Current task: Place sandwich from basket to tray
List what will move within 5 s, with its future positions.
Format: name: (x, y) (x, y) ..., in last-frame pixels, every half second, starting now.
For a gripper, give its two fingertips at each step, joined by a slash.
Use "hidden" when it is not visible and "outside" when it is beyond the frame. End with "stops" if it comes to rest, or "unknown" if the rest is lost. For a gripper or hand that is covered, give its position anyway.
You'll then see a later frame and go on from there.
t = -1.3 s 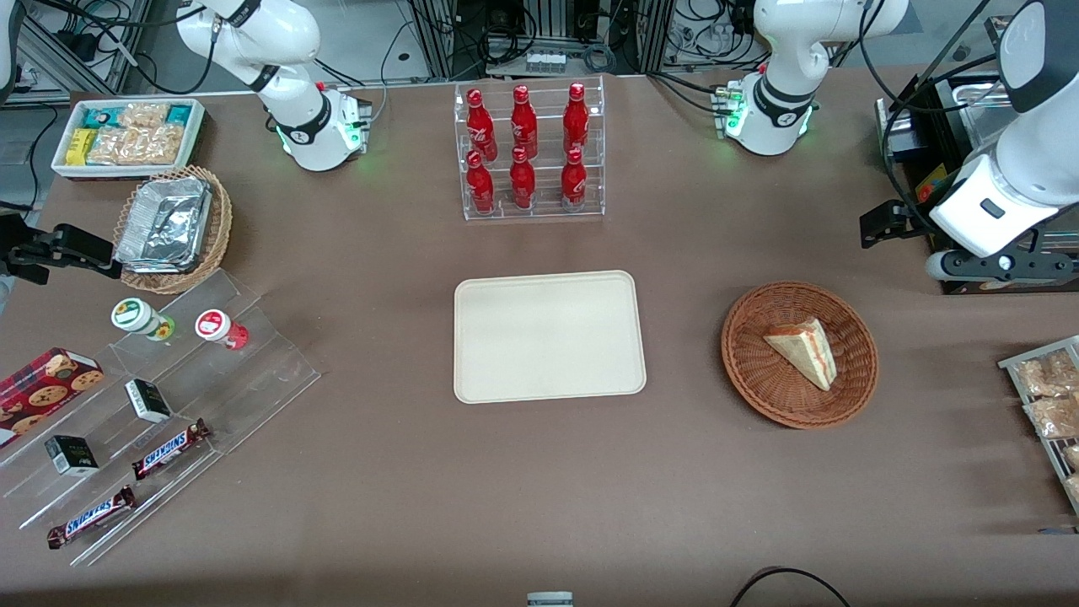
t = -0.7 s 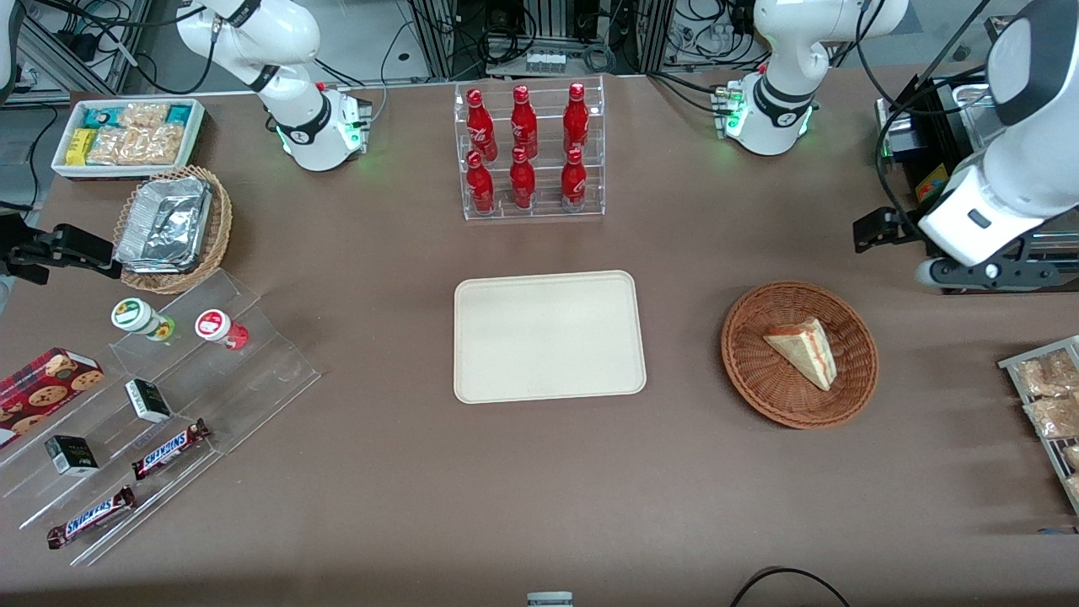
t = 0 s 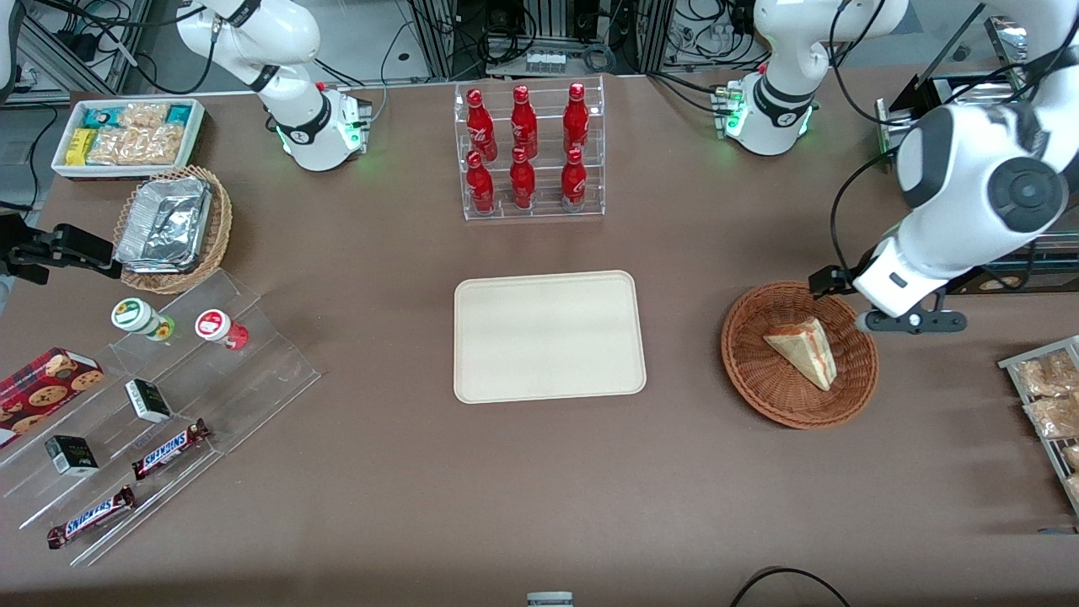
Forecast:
triangular sandwich: (806, 351) (806, 351) (806, 351) (806, 351) (806, 351) (806, 351) (805, 344) (777, 328) (683, 322) (618, 321) (567, 322)
gripper: (818, 295)/(873, 296) (804, 313)/(855, 313) (801, 326)/(846, 309) (802, 343)/(837, 315) (799, 354)/(830, 324) (792, 354)/(820, 327) (801, 337)/(812, 327) (775, 314)/(783, 310) (683, 297)/(691, 296) (593, 289)/(601, 288) (558, 300)/(566, 298)

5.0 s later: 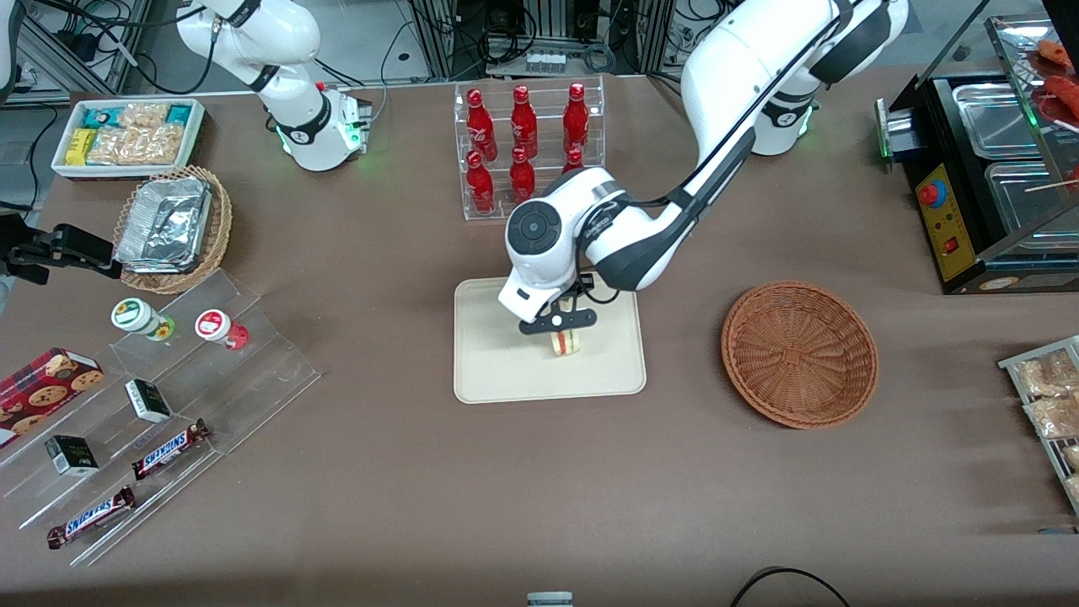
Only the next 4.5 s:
triangular sandwich: (563, 322) (553, 329) (543, 336) stops
gripper: (557, 301)/(564, 299) (544, 317)/(552, 316) (541, 319)/(549, 319) (540, 321)/(547, 321) (532, 323)/(550, 322) (518, 322)/(564, 318) (528, 299)/(581, 298) (638, 319)/(696, 322) (691, 317)/(751, 318) (774, 278)/(837, 280)

